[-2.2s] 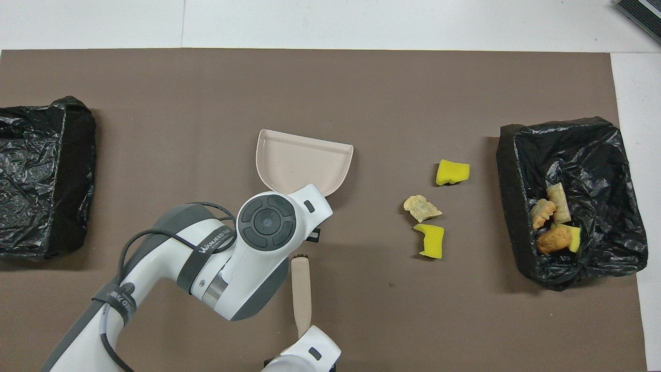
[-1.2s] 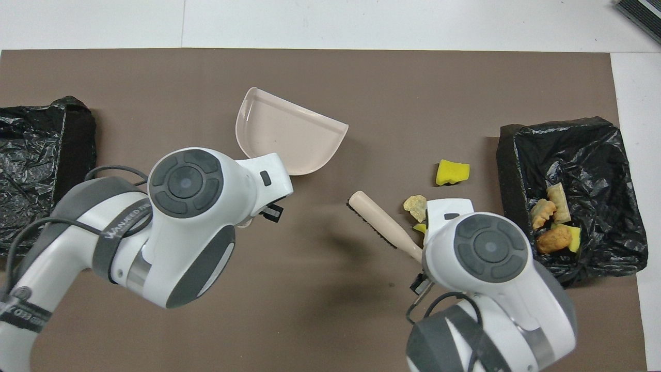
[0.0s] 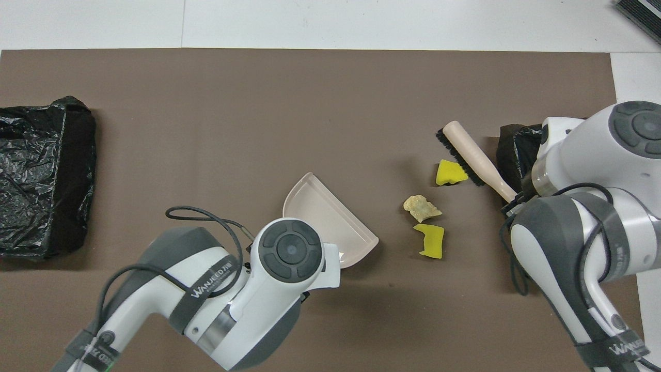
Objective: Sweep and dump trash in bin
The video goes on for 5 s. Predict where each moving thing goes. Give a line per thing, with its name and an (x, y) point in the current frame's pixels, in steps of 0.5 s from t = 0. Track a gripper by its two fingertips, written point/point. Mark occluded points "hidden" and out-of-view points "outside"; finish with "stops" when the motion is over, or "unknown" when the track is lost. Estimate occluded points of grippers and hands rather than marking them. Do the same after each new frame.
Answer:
beige dustpan: (322, 229) (347, 259) (365, 274) (362, 270) (352, 259) (345, 253) (349, 258) (354, 264) (358, 274) stops
beige hand brush: (483, 169) (501, 185) (498, 203) (457, 217) (413, 245) (381, 267) (414, 262) (453, 257) (461, 261) (427, 275) (394, 277)
yellow sponge chunk: (452, 173) (452, 173) (452, 173) (418, 186) (371, 208) (341, 216) (347, 221) (354, 227) (359, 237) stops
hooked yellow sponge piece: (431, 241) (431, 241) (431, 241) (430, 242) (428, 248) (421, 250) (422, 250) (425, 250) (438, 253) (407, 265) (376, 268)
pale tan food scrap: (421, 208) (421, 208) (421, 208) (414, 213) (381, 237) (346, 258) (348, 262) (354, 269) (357, 278) stops
robot's left gripper: (279, 279)/(268, 269) (298, 310)/(288, 298) (314, 317)/(307, 304) (313, 317)/(305, 304) (299, 300)/(290, 288) (296, 297)/(287, 286) (294, 296)/(287, 284) (299, 303)/(293, 290) (303, 311)/(297, 298) stops
robot's right gripper: (521, 202)/(511, 209) (519, 228)/(507, 228) (510, 241)/(499, 241) (468, 250)/(457, 253) (438, 286)/(427, 290) (399, 312)/(388, 316) (439, 309)/(427, 311) (477, 295)/(466, 298) (488, 301)/(477, 303) (441, 318)/(430, 321) (407, 320)/(395, 321)

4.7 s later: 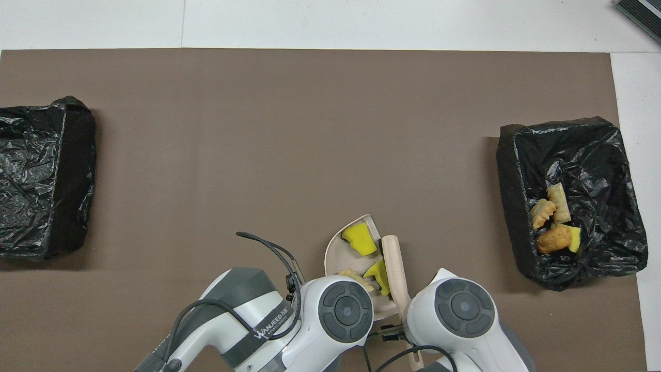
beige dustpan: (358, 274) (357, 271) (356, 257) (319, 239) (219, 198) (90, 157) (14, 132) hidden hidden hidden hidden
beige hand brush: (400, 287) (388, 267) (395, 243) (394, 244) (368, 266) (323, 290) (300, 305) (295, 308) (296, 312) (301, 314) (301, 315)
yellow sponge chunk: (359, 237) (358, 233) (360, 221) (326, 203) (233, 160) (107, 121) (21, 96) hidden (2, 179) stops
hooked yellow sponge piece: (379, 275) (374, 260) (379, 251) (343, 233) (245, 195) (124, 159) (37, 143) (20, 164) stops
pale tan food scrap: (354, 281) (355, 276) (355, 266) (318, 246) (217, 205) (91, 170) (11, 146) hidden (7, 201) (28, 216) (26, 220)
robot's left gripper: (302, 312)/(295, 299) (302, 310)/(296, 296) (300, 294)/(294, 281) (254, 274)/(249, 260) (141, 226)/(137, 211) outside outside outside outside outside outside
robot's right gripper: (414, 332)/(403, 334) (401, 313)/(389, 314) (414, 289)/(401, 292) (414, 289)/(401, 292) (388, 316)/(374, 319) (337, 343)/(324, 346) (301, 365)/(289, 366) (296, 356)/(284, 357) (305, 356)/(294, 357) (310, 361)/(298, 362) (315, 359)/(292, 360)

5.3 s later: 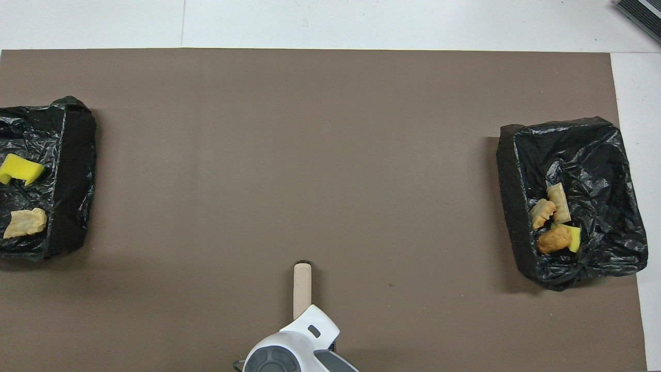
beige dustpan: hidden (5, 120) (117, 121) (211, 137) (259, 150) (279, 163) (297, 173) stops
robot's left gripper: outside outside (47, 168)/(34, 153) (178, 197)/(164, 189) (241, 212)/(228, 207) (269, 221)/(256, 219) (297, 232)/(284, 231) (298, 230)/(279, 229) (259, 182)/(218, 173) (140, 155)/(87, 139) (89, 184)/(29, 168)
robot's right gripper: (320, 347)/(282, 348) (368, 267)/(322, 275) (466, 188)/(419, 202) (567, 171)/(513, 184) (612, 192)/(550, 204) (621, 197)/(557, 205) (633, 199)/(568, 203) (637, 203)/(571, 204) (649, 203)/(582, 202) stops

